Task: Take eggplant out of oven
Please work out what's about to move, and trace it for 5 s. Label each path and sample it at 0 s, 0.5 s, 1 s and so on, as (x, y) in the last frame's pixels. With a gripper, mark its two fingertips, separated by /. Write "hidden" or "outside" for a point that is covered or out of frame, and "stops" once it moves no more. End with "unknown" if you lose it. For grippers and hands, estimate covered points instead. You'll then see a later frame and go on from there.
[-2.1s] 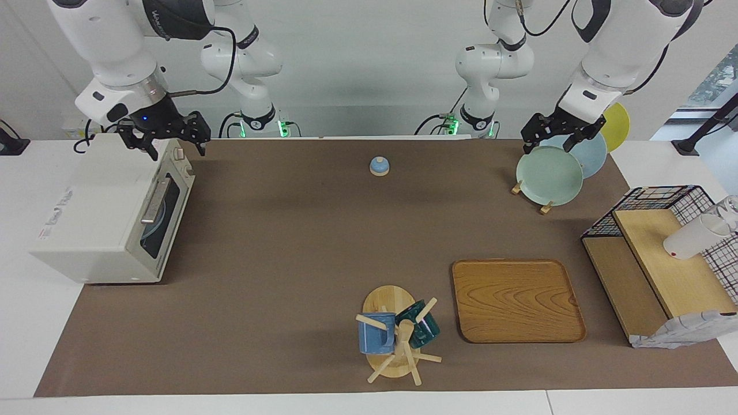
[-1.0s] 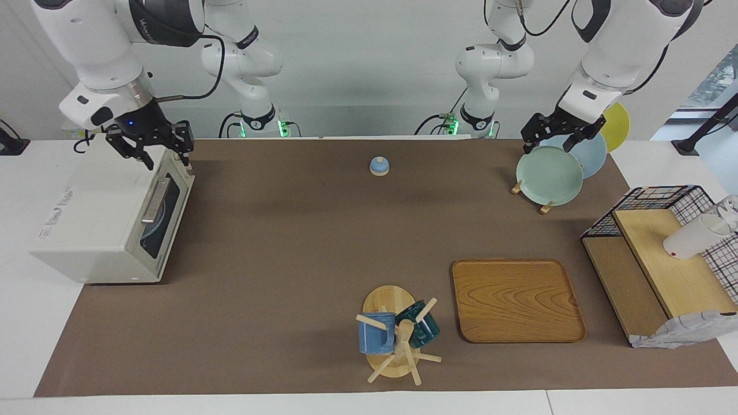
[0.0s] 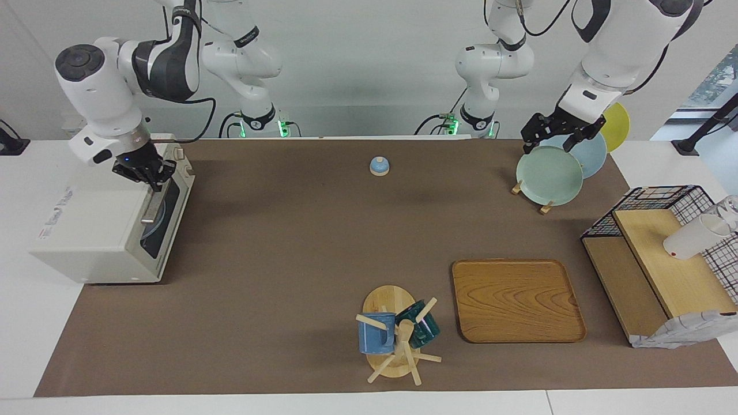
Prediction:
toaster oven door: (163, 220) (170, 221) (176, 223) (185, 225) (197, 230) stops
dark purple eggplant: hidden hidden hidden hidden (158, 218) (163, 218) (170, 218) (173, 218) stops
robot's right gripper: (157, 188)/(157, 188) (158, 192)/(158, 192) (162, 193)/(162, 193) (211, 214)/(212, 214) (228, 226)/(228, 226) (231, 229)/(232, 229) (248, 226)/(249, 226) (231, 216)/(245, 216) (195, 208)/(210, 209) (194, 216)/(207, 216) (198, 218)/(200, 218)

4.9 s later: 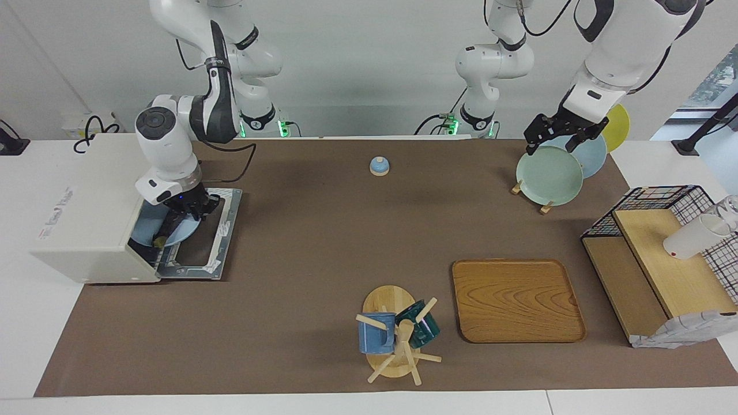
light blue plate: (165, 218) (195, 218) (283, 190) (358, 194) (368, 208) stops
dark purple eggplant: (173, 218) (201, 218) (287, 192) (361, 194) (375, 209) stops
robot's left gripper: (533, 151)/(570, 148) (534, 152)/(571, 149) (536, 155)/(573, 151) (547, 159)/(584, 155) (557, 166)/(593, 162) (553, 171)/(589, 168) (496, 192)/(534, 195) (423, 206)/(457, 215) (386, 206)/(415, 218) (370, 206)/(397, 219) (369, 205)/(395, 217)
robot's right gripper: (196, 218)/(203, 218) (228, 209)/(228, 209) (318, 182)/(318, 182) (389, 186)/(390, 186) (397, 204)/(406, 204) (368, 203)/(370, 203) (281, 215)/(281, 215) (244, 232)/(245, 232) (240, 234)/(240, 234) (238, 233)/(238, 233) (234, 235)/(234, 235)

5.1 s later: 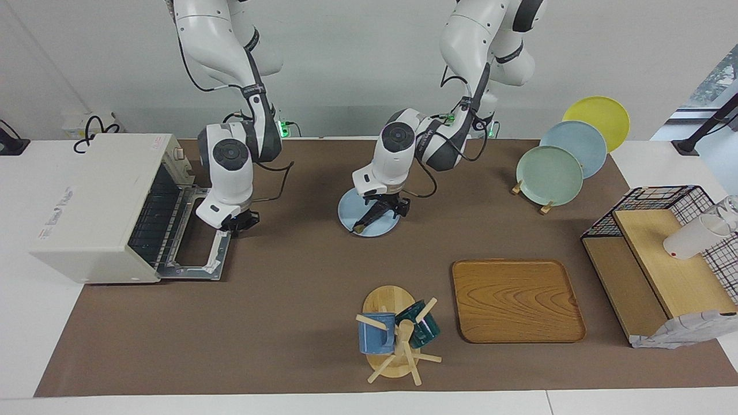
toaster oven door: (202, 233) (187, 225) (165, 220) stops
dark purple eggplant: (376, 212) (376, 212) (376, 212) (376, 212) (375, 214) (390, 219) (468, 251) (509, 296) stops
robot's left gripper: (368, 205)/(394, 217) (367, 205)/(392, 217) (367, 206)/(390, 216) (368, 207)/(389, 216) (373, 209)/(385, 215) (379, 211)/(390, 215) (464, 246)/(476, 246) (503, 290)/(515, 290) (502, 293)/(514, 293) (498, 287)/(529, 288) (513, 257)/(549, 258)
robot's right gripper: (234, 235)/(234, 235) (212, 220)/(212, 220) (168, 204)/(169, 204) (159, 172)/(162, 171) (170, 163)/(179, 161) (162, 157)/(195, 152) (157, 156)/(200, 149) (160, 157)/(202, 149) (163, 160)/(205, 152) (171, 152)/(214, 144) (167, 151)/(210, 144)

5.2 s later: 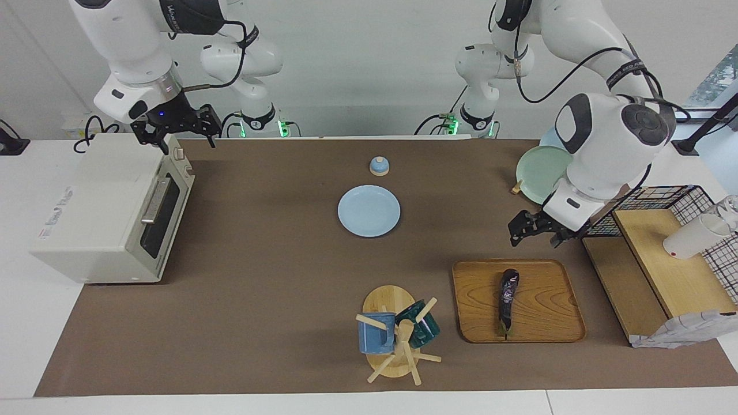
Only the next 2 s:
robot's left gripper: (518, 240)/(555, 241) (533, 184)/(573, 184) (534, 156)/(572, 154) (528, 151)/(566, 148) (528, 150)/(565, 147)

